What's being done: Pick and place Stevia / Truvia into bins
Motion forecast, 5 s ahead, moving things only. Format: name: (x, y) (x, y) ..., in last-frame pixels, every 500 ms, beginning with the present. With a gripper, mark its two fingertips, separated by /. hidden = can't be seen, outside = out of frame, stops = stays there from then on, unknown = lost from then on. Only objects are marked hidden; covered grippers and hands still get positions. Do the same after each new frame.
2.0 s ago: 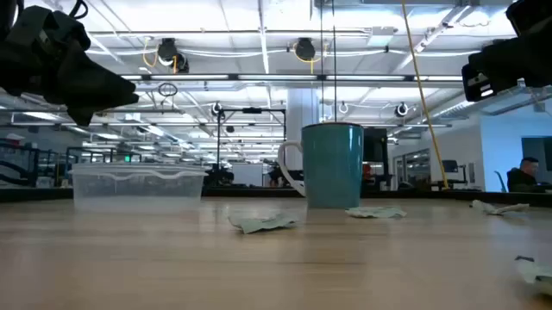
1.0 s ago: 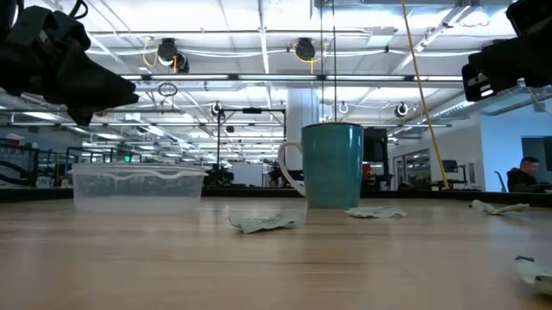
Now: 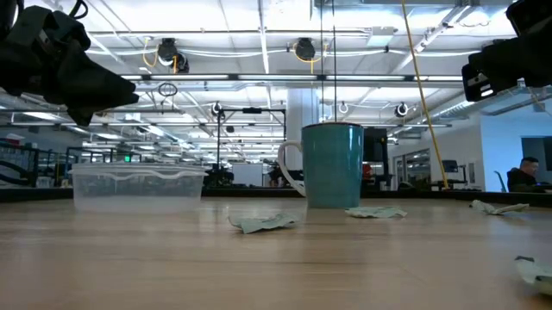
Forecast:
robot's left gripper: (137, 96)/(134, 86) (137, 96)/(134, 86) (137, 96)/(134, 86) (137, 97)/(134, 86) (139, 95)/(136, 86) (138, 105)/(138, 97) (143, 81)/(142, 73) (155, 7)/outside (161, 19)/(163, 11) stops
robot's right gripper: (484, 52)/(473, 58) (484, 52)/(473, 58) (484, 52)/(473, 58) (484, 52)/(473, 58) (484, 52)/(473, 58) (481, 13)/(469, 21) (430, 32)/(427, 37) (402, 36)/(400, 40) (467, 149)/(465, 152) (479, 192)/(472, 193) (489, 212)/(484, 213)

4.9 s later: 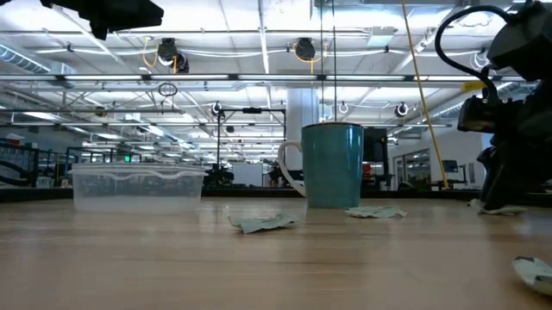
pale green sweetener packet: (497, 208) (473, 196) (368, 53) (198, 52) (166, 139) (166, 184) (166, 202) stops
robot's left gripper: (162, 21)/(164, 13) (162, 21)/(164, 13) (162, 22)/(164, 15) (163, 29)/(167, 22) (163, 35)/(167, 28) (148, 32)/(140, 16) (15, 124)/(1, 108) outside outside outside outside
robot's right gripper: (494, 215)/(488, 216) (465, 182)/(465, 182) (362, 52)/(362, 52) (204, 56)/(204, 56) (176, 133)/(176, 133) (175, 138)/(180, 137) (167, 82)/(173, 83) (172, 48)/(177, 51) (172, 55)/(177, 57) stops

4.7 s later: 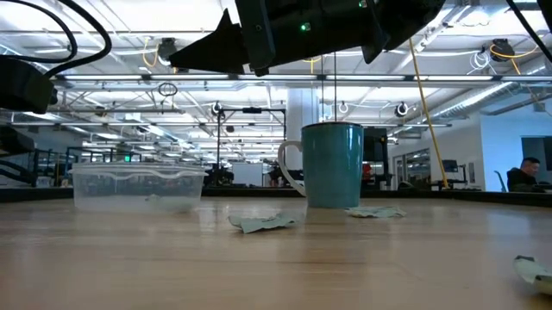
pale green sweetener packet: (166, 202) (169, 202) (173, 202) stops
pale green sweetener packet: (376, 212) (376, 212) (376, 212) (376, 212) (376, 212) (376, 212) (376, 212) (376, 212) (375, 209) (345, 177) (225, 104)
robot's left gripper: outside (27, 123)/(27, 123) (132, 121)/(132, 121) (138, 129)/(138, 129) (182, 97)/(179, 94) (199, 77)/(196, 73) (202, 80)/(199, 77) (205, 83)/(203, 80) (205, 84)/(202, 81) (205, 74)/(203, 70) (186, 23)/(186, 18)
robot's right gripper: (173, 59)/(178, 61) (173, 59)/(178, 61) (173, 60)/(178, 61) (183, 71)/(186, 70) (305, 81)/(300, 83) (370, 178)/(354, 175) (379, 201)/(363, 200) (372, 236)/(358, 229) (369, 226)/(360, 223) (335, 186)/(331, 186) (192, 79)/(193, 81)

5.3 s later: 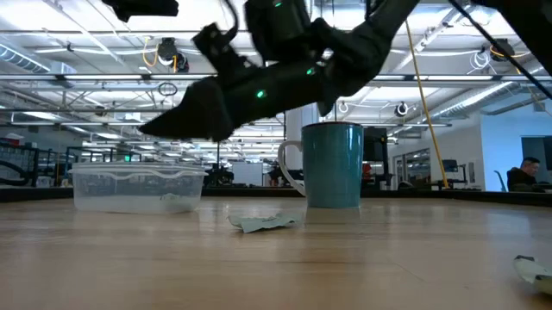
pale green sweetener packet: (160, 133) (164, 159) (165, 194) (166, 201) stops
robot's left gripper: (179, 14)/(179, 8) (170, 34)/(170, 30) (171, 34)/(170, 29) (89, 10)/outside outside outside outside outside outside outside outside
robot's right gripper: (142, 129)/(145, 128) (145, 156)/(150, 154) (137, 143)/(145, 138) (174, 83)/(175, 82) (264, 100)/(262, 93) (292, 56)/(292, 54) (288, 35)/(289, 33) (288, 44)/(290, 42) (290, 51)/(291, 51) (289, 48)/(290, 48) (288, 44)/(290, 43)

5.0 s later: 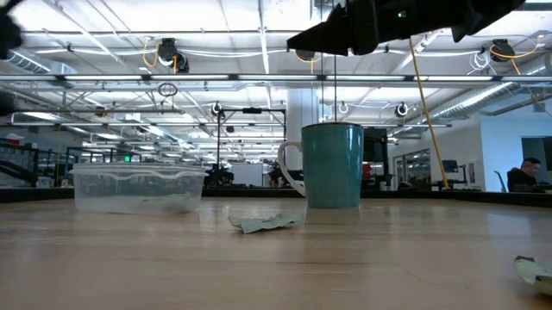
pale green sweetener packet: hidden hidden (123, 165) (125, 190) (126, 201) stops
pale green sweetener packet: hidden hidden hidden hidden hidden hidden hidden hidden hidden (535, 139) (317, 62)
robot's left gripper: outside (122, 132)/(121, 132) (126, 162)/(125, 162) (126, 162)/(123, 162) (132, 159)/(127, 160) (196, 109)/(193, 109) (216, 95)/(213, 95) (216, 96)/(214, 97) (216, 97)/(214, 97) (214, 94)/(212, 95) (176, 67)/(175, 67)
robot's right gripper: (288, 44)/(290, 43) (288, 44)/(290, 44) (291, 59)/(293, 58) (292, 59)/(293, 60) (298, 46)/(297, 45) (432, 106)/(419, 112) outside outside outside outside (314, 63)/(313, 64)

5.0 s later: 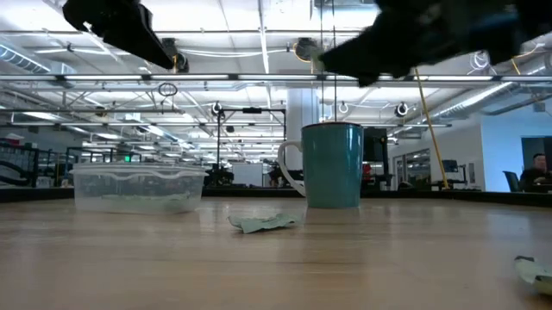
pale green sweetener packet: (317, 62) (195, 103) (163, 161) (161, 202) stops
robot's left gripper: (176, 67)/(175, 67) (157, 57)/(157, 57) (155, 62)/(154, 61) (155, 62)/(155, 60) (113, 24)/(103, 11) outside outside outside outside outside (89, 106)/(89, 106)
robot's right gripper: (314, 63)/(313, 64) (191, 105)/(192, 104) (172, 152)/(173, 151) (176, 103)/(179, 101) (281, 89)/(276, 85) (308, 56)/(307, 51) (302, 34)/(305, 30) (298, 27)/(301, 25) (299, 33)/(301, 30) (299, 32)/(301, 30) (301, 41)/(302, 39)

